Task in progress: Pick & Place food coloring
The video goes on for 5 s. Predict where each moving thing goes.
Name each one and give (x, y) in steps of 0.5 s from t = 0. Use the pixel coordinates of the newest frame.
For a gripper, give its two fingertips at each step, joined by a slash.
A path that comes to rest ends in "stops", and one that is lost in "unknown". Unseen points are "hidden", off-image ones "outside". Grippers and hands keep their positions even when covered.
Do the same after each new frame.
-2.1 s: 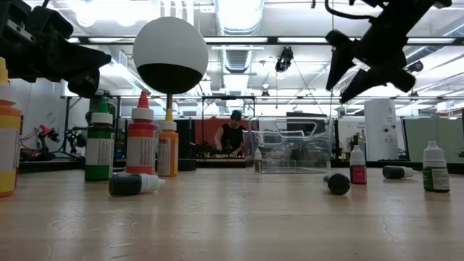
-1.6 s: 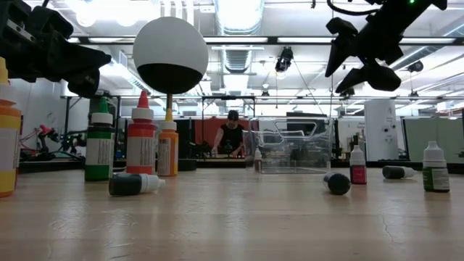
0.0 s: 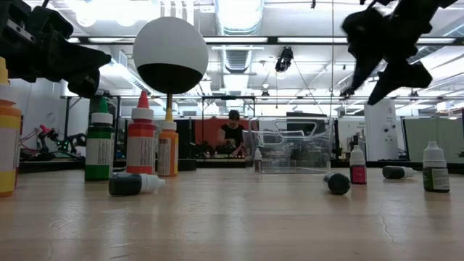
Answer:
robot's right gripper: (356, 91)/(369, 104) (409, 115)/(405, 121) (422, 152)/(416, 157) (421, 164)/(414, 167) (421, 173)/(411, 174) (417, 177)/(406, 177) (414, 177)/(406, 177) (413, 177)/(408, 177) (414, 177)/(413, 177) (415, 177)/(414, 177) (413, 175)/(408, 176)

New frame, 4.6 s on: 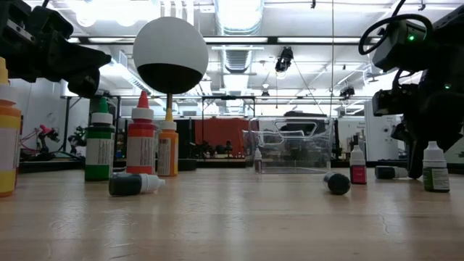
small dark food coloring bottle with white cap: (392, 173) (392, 173) (391, 173) (391, 173) (391, 173) (390, 173) (388, 172) (390, 171) (381, 140) (365, 77) (327, 53)
robot's right gripper: (415, 177)/(414, 177) (415, 175)/(408, 176) (398, 170)/(388, 170) (397, 181)/(386, 179) (402, 179)/(391, 178) (405, 180)/(394, 180) (402, 180)/(397, 180) (401, 177)/(399, 177) (393, 141)/(391, 143) (379, 71)/(378, 74) (327, 44)/(330, 48)

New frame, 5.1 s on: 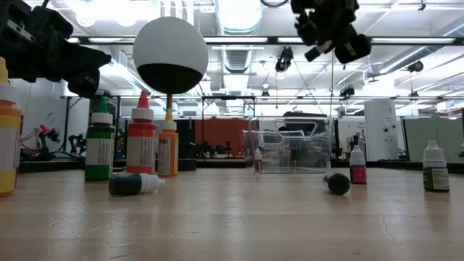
small dark food coloring bottle with white cap: (318, 51) (301, 60) (288, 65) (280, 92) (275, 112) (274, 123) (278, 129) (284, 134) (290, 140) (293, 145) (298, 152)
robot's right gripper: (322, 46)/(325, 49) (306, 59)/(309, 63) (287, 55)/(290, 58) (277, 86)/(281, 88) (272, 108)/(275, 109) (271, 116)/(275, 117) (273, 123)/(277, 123) (283, 129)/(287, 129) (288, 135)/(292, 136) (291, 140)/(295, 140) (297, 147)/(302, 147)

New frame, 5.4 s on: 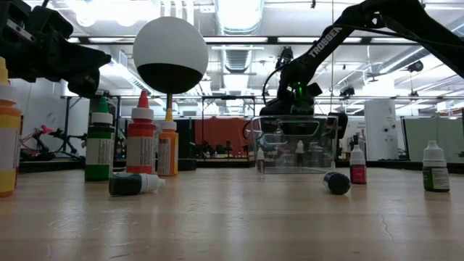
small dark food coloring bottle with white cap: (300, 153) (293, 159) stops
robot's right gripper: (297, 146)/(302, 147) (293, 145)/(302, 146) (285, 137)/(293, 139) (283, 103)/(289, 107) (333, 58)/(335, 62) (398, 33)/(395, 47) (460, 42)/(440, 63) (463, 70)/outside outside outside outside

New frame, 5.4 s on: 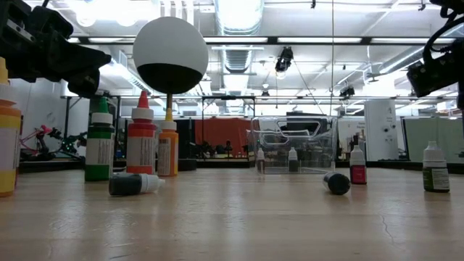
small red food coloring bottle with white cap: hidden hidden hidden hidden hidden hidden hidden (414, 98) (350, 84) (314, 92) (304, 112)
robot's right gripper: outside outside outside outside outside outside outside (414, 90)/(412, 92) (348, 77)/(347, 79) (307, 92)/(307, 93) (298, 111)/(297, 112)

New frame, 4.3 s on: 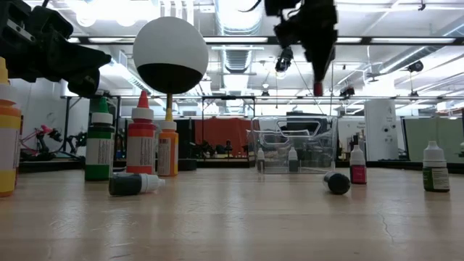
small red food coloring bottle with white cap: (318, 84) (308, 104) (299, 124) (289, 135) (278, 140) (283, 150) (295, 156) (301, 159) stops
robot's right gripper: (318, 82)/(319, 84) (302, 104)/(302, 105) (297, 124)/(296, 124) (288, 133)/(288, 133) (277, 139)/(276, 140) (284, 147)/(284, 148) (296, 153)/(295, 153) (299, 156)/(299, 156) (298, 156)/(298, 156) (296, 144)/(296, 144) (304, 105)/(304, 108)

